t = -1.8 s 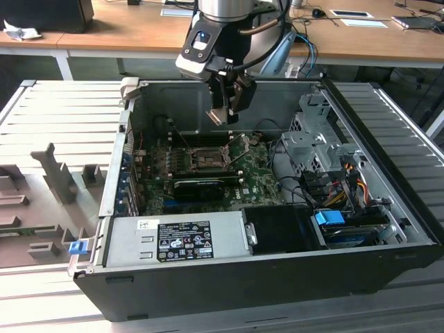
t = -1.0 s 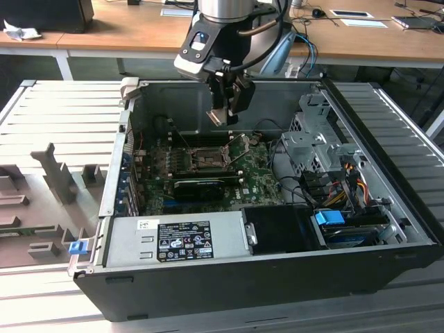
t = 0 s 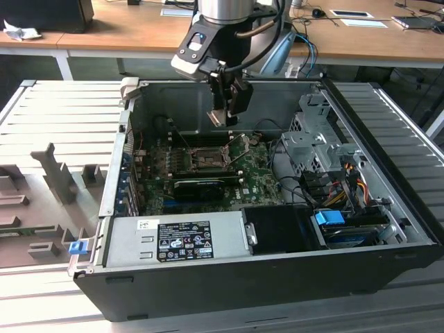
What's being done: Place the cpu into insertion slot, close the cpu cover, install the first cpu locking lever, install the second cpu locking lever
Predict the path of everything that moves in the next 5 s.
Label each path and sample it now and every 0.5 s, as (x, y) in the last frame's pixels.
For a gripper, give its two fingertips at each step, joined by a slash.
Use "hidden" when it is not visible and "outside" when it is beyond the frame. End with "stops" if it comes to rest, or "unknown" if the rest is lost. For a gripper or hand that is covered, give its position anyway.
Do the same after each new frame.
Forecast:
silver CPU chip: (221, 117) (221, 118) (221, 118) (221, 120) (221, 123) (221, 125) (221, 127) (221, 128) (220, 132) (220, 135) (219, 137)
gripper: (232, 130)/(222, 116) (232, 130)/(222, 116) (232, 130)/(222, 116) (232, 134)/(222, 120) (231, 135)/(222, 121) (231, 138)/(223, 124) (231, 140)/(223, 125) (231, 142)/(223, 128) (230, 145)/(223, 131) (230, 148)/(222, 133) (230, 150)/(222, 135)

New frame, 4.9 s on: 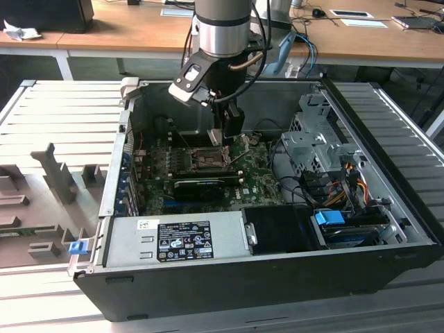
silver CPU chip: (219, 137) (219, 138) (218, 140) (218, 142) (218, 143) (218, 143) (218, 144) (218, 144) (217, 145) (217, 146) (214, 148)
gripper: (230, 150)/(222, 135) (230, 152)/(222, 137) (230, 153)/(222, 139) (230, 155)/(222, 140) (229, 157)/(222, 142) (228, 157)/(221, 143) (228, 158)/(221, 143) (228, 158)/(221, 143) (228, 158)/(221, 143) (227, 158)/(222, 143) (220, 163)/(216, 148)

